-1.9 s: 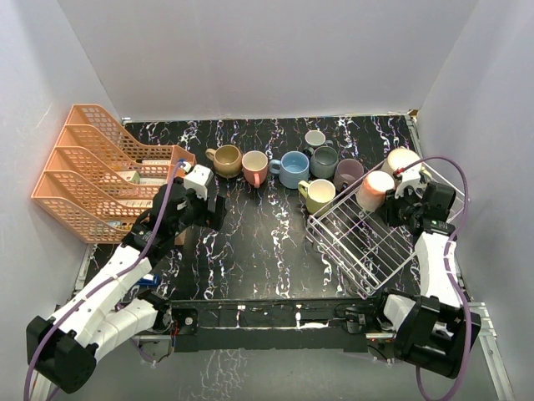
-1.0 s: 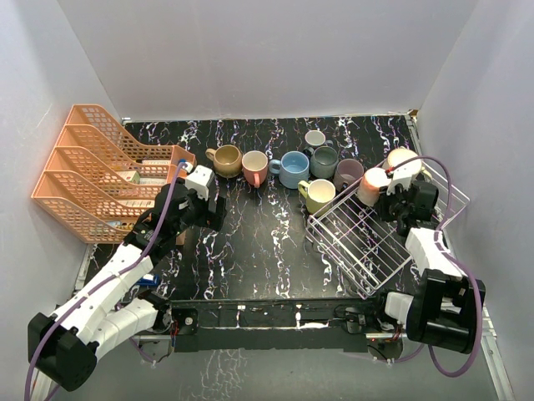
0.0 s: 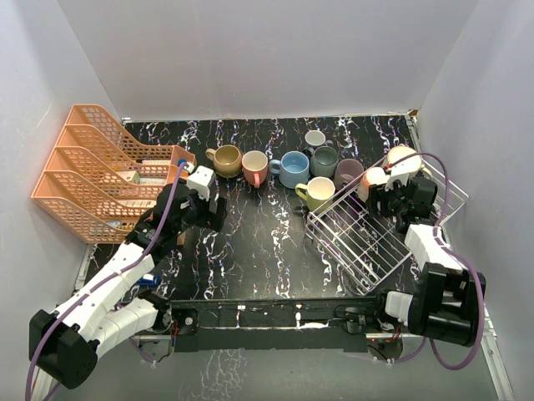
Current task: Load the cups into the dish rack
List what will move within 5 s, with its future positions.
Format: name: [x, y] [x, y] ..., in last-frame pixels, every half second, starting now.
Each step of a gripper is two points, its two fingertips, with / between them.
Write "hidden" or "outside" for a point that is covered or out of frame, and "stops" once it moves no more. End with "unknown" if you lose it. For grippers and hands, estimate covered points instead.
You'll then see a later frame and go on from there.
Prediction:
robot's left gripper: [199, 200]/[227, 211] [199, 200]/[226, 211] [199, 200]/[226, 211] [199, 200]/[226, 211] [199, 200]/[226, 212] [199, 200]/[226, 212] [207, 201]/[234, 209] [243, 140]/[262, 122] [277, 120]/[298, 96] [250, 184]/[273, 187] [241, 185]/[264, 186]
robot's right gripper: [367, 201]/[387, 196] [380, 198]/[389, 194] [378, 206]/[380, 205] [387, 199]/[390, 198] [393, 196]/[396, 196] [398, 190]/[402, 189] [387, 188]/[392, 186] [368, 193]/[373, 189] [368, 193]/[372, 190] [364, 196]/[370, 191] [363, 196]/[369, 191]

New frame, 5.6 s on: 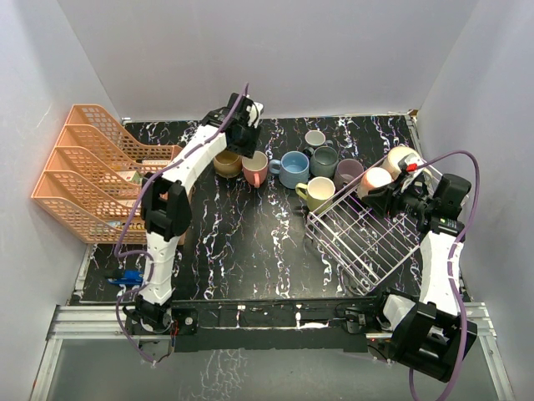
pink mug: [255, 168] [255, 168] [255, 168] [254, 173] [250, 182] [247, 199] [247, 205] [254, 212] [264, 219] [272, 218] [279, 205]
robot's left gripper: [240, 154]/[250, 157] [241, 158]/[249, 161] [245, 161]/[251, 164] [248, 163]/[249, 163] [241, 174]/[242, 175] [231, 193]/[233, 193] [232, 206]/[233, 206] [236, 211]/[236, 211] [249, 218]/[250, 218] [258, 213]/[259, 213] [262, 199]/[263, 199]
robot's right gripper: [363, 196]/[369, 191] [363, 196]/[369, 190] [363, 196]/[369, 190] [362, 196]/[368, 190] [362, 196]/[368, 191] [360, 199]/[365, 193] [357, 201]/[363, 195] [356, 205]/[360, 199] [356, 205]/[363, 195] [348, 207]/[354, 190] [331, 213]/[332, 197]

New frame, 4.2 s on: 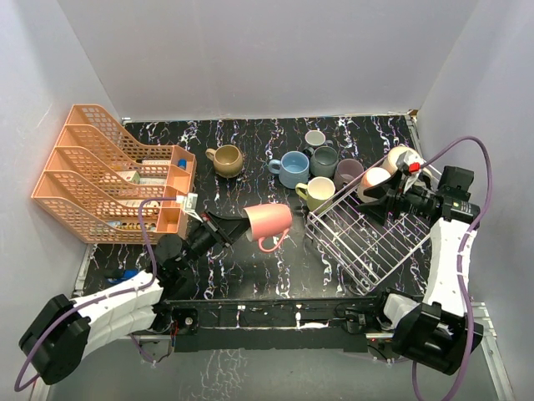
pink mug: [269, 223] [275, 213] [285, 196] [296, 176] [307, 165] [317, 168] [319, 168] [322, 176] [337, 177] [349, 168] [358, 163]
robot's left gripper: [253, 218]/[253, 218] [260, 207]/[260, 208] [266, 188]/[267, 188] [281, 165]/[281, 165] [293, 162]/[293, 163] [301, 163]/[302, 163] [302, 163]/[303, 164] [289, 180]/[294, 184] [254, 184]/[268, 186] [219, 185]/[240, 188] [204, 200]/[228, 206]
robot's right gripper: [355, 205]/[363, 191] [338, 211]/[342, 193] [328, 217]/[327, 205] [318, 213]/[317, 210] [311, 189]/[309, 193] [311, 184]/[309, 188] [311, 188]/[310, 190] [314, 196]/[314, 197] [328, 199]/[328, 199] [342, 188]/[343, 187] [357, 182]/[360, 180]

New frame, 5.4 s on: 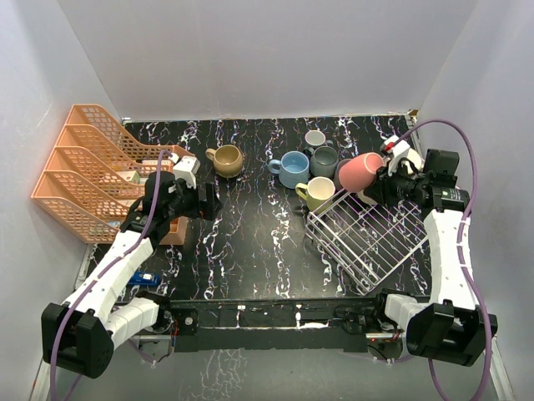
pink mug: [361, 173] [361, 185] [359, 191] [357, 196] [358, 200] stops
robot's right gripper: [364, 190]/[368, 188] [367, 201]/[370, 199] [367, 206]/[370, 203] [367, 212]/[370, 209] [368, 215]/[370, 212] [365, 214]/[368, 211] [364, 214]/[369, 209] [365, 213]/[375, 204] [369, 205]/[383, 192] [354, 202]/[364, 187] [346, 211]/[348, 207]

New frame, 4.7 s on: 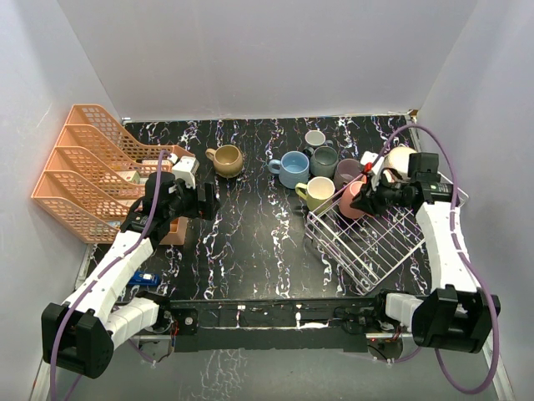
robot's left gripper: [194, 198]/[220, 204] [194, 198]/[220, 204] [194, 198]/[220, 204] [193, 198]/[220, 204] [193, 198]/[220, 204] [193, 198]/[220, 203] [193, 197]/[220, 203] [193, 198]/[220, 203] [196, 199]/[222, 204] [211, 174]/[232, 174] [236, 157]/[250, 167]
robot's right gripper: [349, 204]/[351, 199] [348, 206]/[351, 202] [347, 207]/[351, 203] [353, 216]/[356, 211] [367, 215]/[370, 212] [374, 210]/[376, 208] [374, 203]/[377, 201] [375, 201]/[378, 199] [358, 205]/[366, 195] [337, 212]/[344, 196] [336, 216]/[344, 198]

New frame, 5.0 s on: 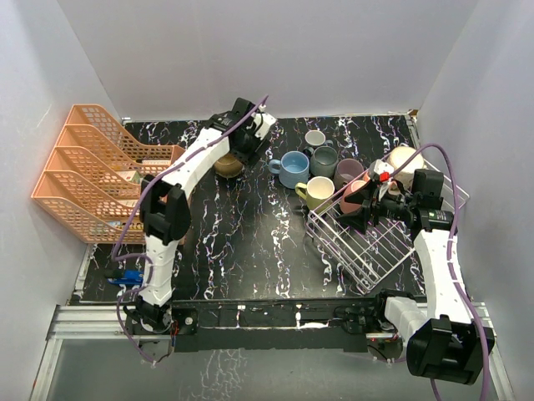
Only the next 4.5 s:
round tan mug: [226, 161] [225, 162] [224, 164] [223, 165] [227, 177] [244, 200] [272, 202] [303, 197] [334, 192] [342, 169]
robot's left gripper: [237, 156]/[250, 167] [231, 158]/[242, 168] [229, 170]/[235, 174] [236, 175]/[237, 176] [241, 178]/[243, 178] [247, 199]/[248, 199] [273, 205]/[273, 205] [316, 202]/[315, 202] [335, 191]/[334, 191] [342, 167]/[341, 167]
robot's right gripper: [336, 217]/[344, 198] [336, 216]/[344, 197] [336, 216]/[344, 197] [336, 217]/[344, 198] [335, 220]/[342, 201] [331, 237]/[335, 209] [331, 240]/[334, 208] [331, 230]/[334, 196] [332, 222]/[334, 187] [337, 198]/[339, 162]

